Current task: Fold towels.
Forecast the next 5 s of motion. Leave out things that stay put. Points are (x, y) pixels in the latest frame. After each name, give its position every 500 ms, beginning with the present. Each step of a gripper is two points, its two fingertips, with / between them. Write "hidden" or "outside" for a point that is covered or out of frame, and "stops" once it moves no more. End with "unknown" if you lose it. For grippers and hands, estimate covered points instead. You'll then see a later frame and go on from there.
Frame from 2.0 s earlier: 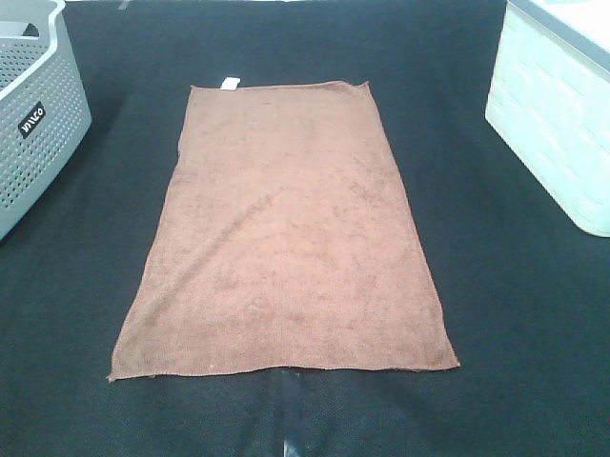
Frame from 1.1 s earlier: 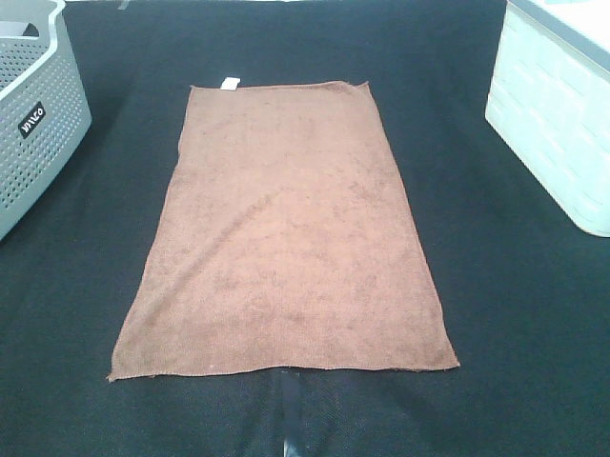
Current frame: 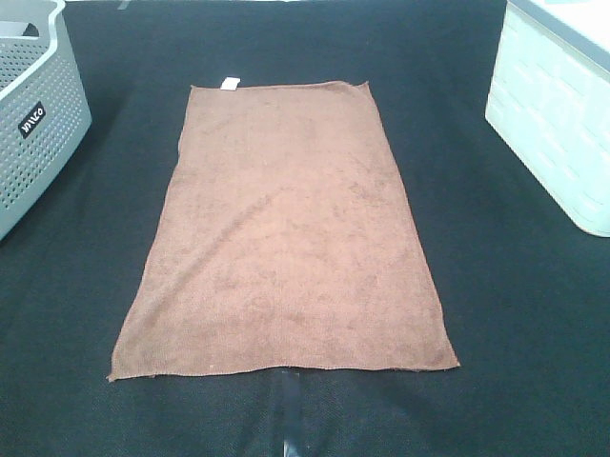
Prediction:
left gripper: outside outside outside outside outside outside outside (105, 285)/(53, 322) (137, 307)/(89, 343) (170, 330)/(129, 354) (144, 344)/(138, 350)
right gripper: outside outside outside outside outside outside outside (475, 308)/(544, 325) (423, 322)/(485, 343) (387, 331)/(435, 348) (415, 329)/(422, 335)

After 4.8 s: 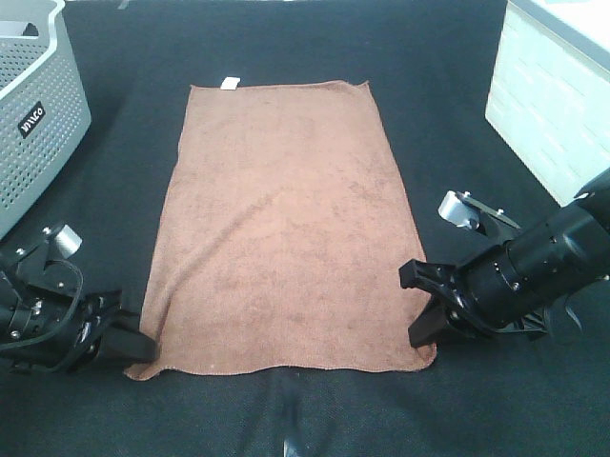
brown towel: (284, 238) (280, 235) (280, 274) (279, 274) (276, 222) (271, 195) (271, 180) (276, 176) (281, 172) stops
left gripper: (156, 349)/(151, 356) (125, 335)/(120, 342) (101, 368)/(96, 376) (86, 346)/(81, 354) (96, 228)/(91, 235) (129, 137)/(125, 144) (157, 98)/(149, 106) (174, 98)/(156, 108) (190, 97)/(164, 111) (211, 102)/(183, 119) (232, 112)/(198, 128)
right gripper: (412, 336)/(418, 342) (421, 318)/(426, 324) (450, 381)/(457, 389) (458, 377)/(465, 386) (411, 230)/(416, 237) (379, 139)/(384, 143) (370, 111)/(380, 114) (366, 107)/(386, 111) (362, 104)/(393, 108) (358, 102)/(399, 104) (370, 124)/(417, 126)

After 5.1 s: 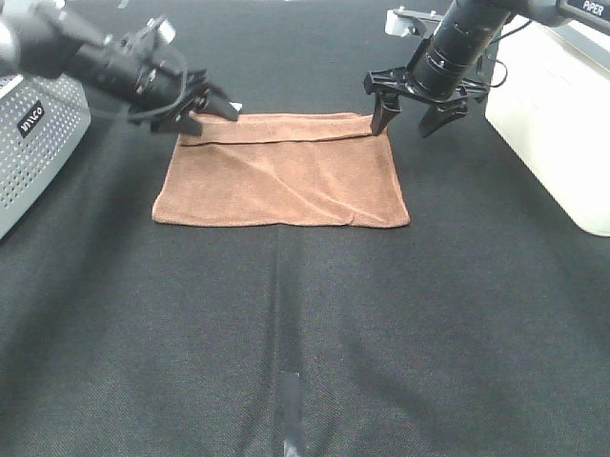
brown towel: (282, 171) (282, 171) (282, 171) (282, 171) (282, 171) (278, 178) (274, 187) (270, 195) (272, 182) (274, 168) (275, 162)
left gripper: (237, 115)/(201, 130) (232, 128)/(193, 145) (200, 153)/(153, 170) (188, 183)/(137, 201) (188, 193)/(141, 210) (175, 207)/(141, 221) (159, 223)/(139, 231) (144, 238)/(137, 242) (150, 203)/(145, 207) (158, 165)/(153, 169) (167, 146)/(152, 153)
right gripper: (375, 131)/(423, 133) (393, 147)/(444, 151) (392, 193)/(441, 202) (388, 208)/(436, 219) (376, 199)/(419, 212) (381, 201)/(412, 211) (388, 205)/(407, 212) (395, 209)/(403, 212) (390, 179)/(396, 182) (384, 146)/(390, 149) (374, 133)/(392, 140)

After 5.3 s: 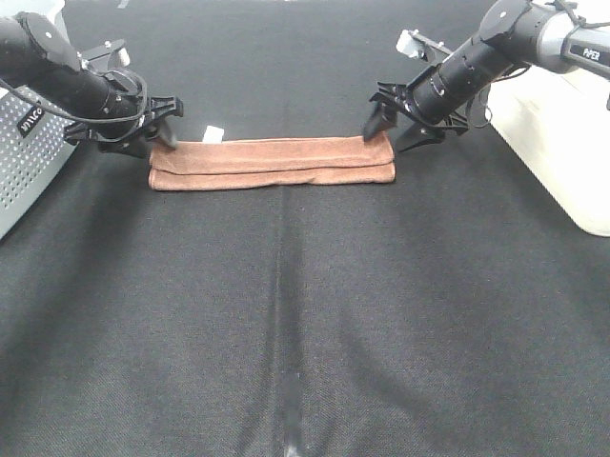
brown towel: (274, 163) (274, 163) (274, 163) (257, 161) (239, 155) (250, 153) (274, 157) stops
left gripper: (175, 145)/(148, 156) (183, 151)/(151, 163) (191, 157)/(155, 170) (168, 146)/(149, 154) (157, 115)/(150, 120) (217, 101)/(203, 105) (275, 99)/(250, 109) (251, 43)/(221, 66) (226, 8)/(194, 40) (201, 23)/(171, 55) (199, 14)/(167, 45)
right gripper: (365, 137)/(398, 149) (365, 131)/(403, 143) (364, 125)/(407, 138) (364, 114)/(407, 129) (363, 107)/(407, 126) (363, 112)/(409, 132) (350, 102)/(393, 126) (317, 65)/(352, 102) (282, 50)/(313, 93) (248, 96)/(287, 125) (310, 123)/(346, 155)

